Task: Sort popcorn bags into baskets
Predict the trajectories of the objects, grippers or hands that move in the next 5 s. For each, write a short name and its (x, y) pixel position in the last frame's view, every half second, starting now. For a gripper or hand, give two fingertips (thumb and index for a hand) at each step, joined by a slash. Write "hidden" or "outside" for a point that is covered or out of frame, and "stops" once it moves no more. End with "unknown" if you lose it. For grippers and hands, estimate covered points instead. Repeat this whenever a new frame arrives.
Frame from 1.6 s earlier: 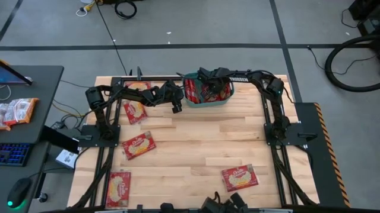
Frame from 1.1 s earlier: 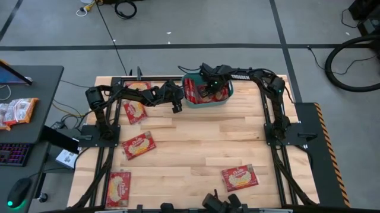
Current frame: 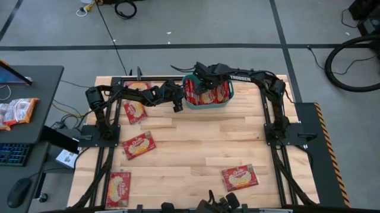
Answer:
robot's right gripper: (204, 89)/(209, 86) (208, 96)/(214, 93) (210, 95)/(210, 95) (207, 84)/(207, 84) (202, 90)/(209, 87) (206, 96)/(211, 94) (208, 92)/(208, 92) (208, 84)/(209, 83) (207, 99)/(216, 96) (203, 104)/(212, 102) (201, 98)/(210, 96)

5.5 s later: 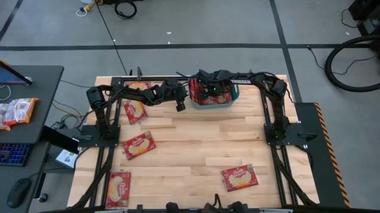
red popcorn bag: (207, 93) (206, 93) (203, 93) (200, 94) (198, 94) (197, 95) (200, 95) (201, 95) stops
red popcorn bag: (223, 92) (222, 92) (218, 93) (214, 94) (213, 96) (213, 98) (213, 98) (214, 98) (214, 98) (216, 98) (218, 99)
robot's right gripper: (206, 97)/(215, 95) (207, 95)/(216, 93) (198, 97)/(206, 96) (194, 95)/(196, 95) (189, 96)/(193, 96) (192, 93)/(198, 93) (196, 92)/(203, 92) (193, 91)/(200, 92) (211, 92)/(218, 91) (216, 100)/(223, 98) (221, 101)/(228, 99)

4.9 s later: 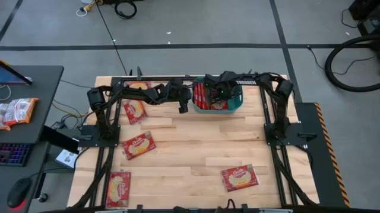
red popcorn bag: (218, 99) (217, 99) (213, 98) (211, 96) (210, 94) (210, 94) (212, 94) (213, 94) (208, 93) (205, 92) (204, 91)
robot's right gripper: (221, 101)/(228, 99) (218, 102)/(225, 102) (215, 101)/(219, 101) (219, 91)/(219, 91) (209, 92)/(209, 91) (203, 92)/(203, 92) (201, 89)/(202, 89) (222, 92)/(223, 91) (218, 101)/(218, 101) (209, 98)/(209, 98) (203, 100)/(203, 100)

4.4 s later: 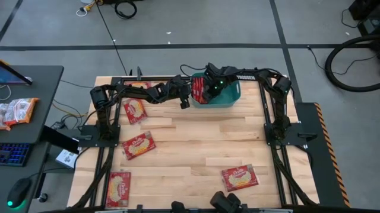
robot's left gripper: (191, 89)/(192, 92) (191, 89)/(192, 92) (189, 88)/(190, 91) (185, 83)/(186, 86) (179, 77)/(180, 80) (179, 83)/(181, 85) (168, 109)/(170, 112) (157, 133)/(158, 136) (164, 140)/(165, 142) (186, 150)/(186, 151) (182, 154)/(182, 155)
robot's right gripper: (208, 98)/(208, 98) (205, 99)/(205, 99) (204, 101)/(204, 101) (208, 98)/(208, 98) (210, 92)/(210, 92) (208, 130)/(208, 130) (230, 186)/(230, 186) (234, 196)/(234, 196) (221, 164)/(221, 163) (251, 168)/(252, 162) (247, 168)/(249, 158)

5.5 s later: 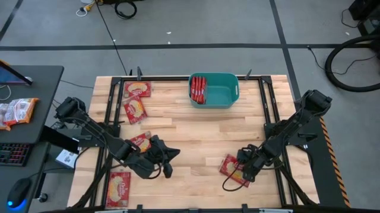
teal plastic basket: (214, 91) (214, 91) (214, 91) (214, 91) (210, 91) (206, 91) (206, 91) (205, 90) (206, 91) stops
red popcorn bag: (237, 170) (232, 144) (227, 117) (222, 91) (214, 91) (205, 91) (200, 91) (197, 91) stops
red popcorn bag: (199, 90) (199, 90) (199, 90) (199, 90) (196, 90) (192, 91) (190, 91) (190, 90) (190, 90) stops
red popcorn bag: (203, 91) (203, 91) (203, 91) (203, 91) (199, 91) (196, 91) stops
red popcorn bag: (193, 88) (193, 88) (193, 88) (193, 88) (189, 89) (186, 90) (184, 90) (184, 89) (185, 90) stops
red popcorn bag: (197, 89) (197, 89) (197, 89) (197, 89) (193, 90) (189, 91) (187, 90) (187, 89) (188, 90) stops
robot's left gripper: (181, 150)/(181, 151) (175, 139)/(176, 140) (172, 109)/(172, 110) (169, 98)/(169, 99) (168, 102)/(168, 102) (180, 103)/(180, 103) (185, 103)/(185, 103) stops
robot's right gripper: (242, 170)/(243, 163) (231, 162)/(231, 161) (225, 102)/(226, 102) (226, 90)/(227, 89) (217, 92)/(217, 92) (210, 91)/(210, 91) (202, 93)/(203, 93) (194, 97)/(196, 96) (193, 95)/(198, 93) (192, 97)/(196, 95) (192, 99)/(195, 96)

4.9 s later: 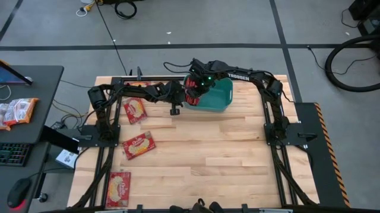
teal plastic basket: (208, 93) (204, 92) (202, 92) (201, 92) (203, 92) (207, 93) (210, 95) (211, 96) (211, 97) (217, 98) (218, 99)
red popcorn bag: (198, 93) (197, 93) (196, 93) (199, 93) (206, 93) (206, 95) (205, 97) (206, 98) (207, 99) (213, 100) (214, 101)
red popcorn bag: (193, 91) (190, 93) (188, 93) (188, 93) (190, 93) (194, 93) (196, 94) (196, 95) (195, 96) (200, 98) (202, 98)
red popcorn bag: (195, 92) (193, 93) (191, 93) (192, 93) (194, 93) (197, 94) (199, 95) (199, 96) (199, 96) (204, 99) (205, 99)
red popcorn bag: (188, 90) (184, 92) (182, 93) (182, 93) (184, 93) (187, 93) (190, 93) (190, 93) (189, 94) (195, 96) (196, 97)
red popcorn bag: (190, 91) (187, 92) (185, 93) (185, 93) (187, 93) (190, 93) (193, 93) (193, 94) (192, 95) (198, 97) (199, 98)
hand on the right: outside outside outside outside (230, 205)/(232, 195) (230, 211)/(235, 199) (221, 212)/(230, 206) outside outside outside outside
robot's left gripper: (184, 101)/(184, 101) (185, 107)/(185, 108) (179, 102)/(179, 103) (175, 93)/(175, 93) (176, 92)/(177, 93) (186, 94)/(186, 95) (187, 95)/(187, 96) (187, 95)/(187, 96) (188, 96)/(188, 96) (192, 100)/(192, 100) (194, 102)/(194, 103)
robot's right gripper: (192, 99)/(196, 97) (192, 103)/(193, 98) (193, 102)/(192, 97) (190, 99)/(190, 94) (211, 86)/(211, 80) (216, 98)/(215, 93) (211, 102)/(210, 97) (203, 100)/(203, 95) (199, 103)/(199, 98) (207, 107)/(207, 100) (209, 107)/(209, 104)

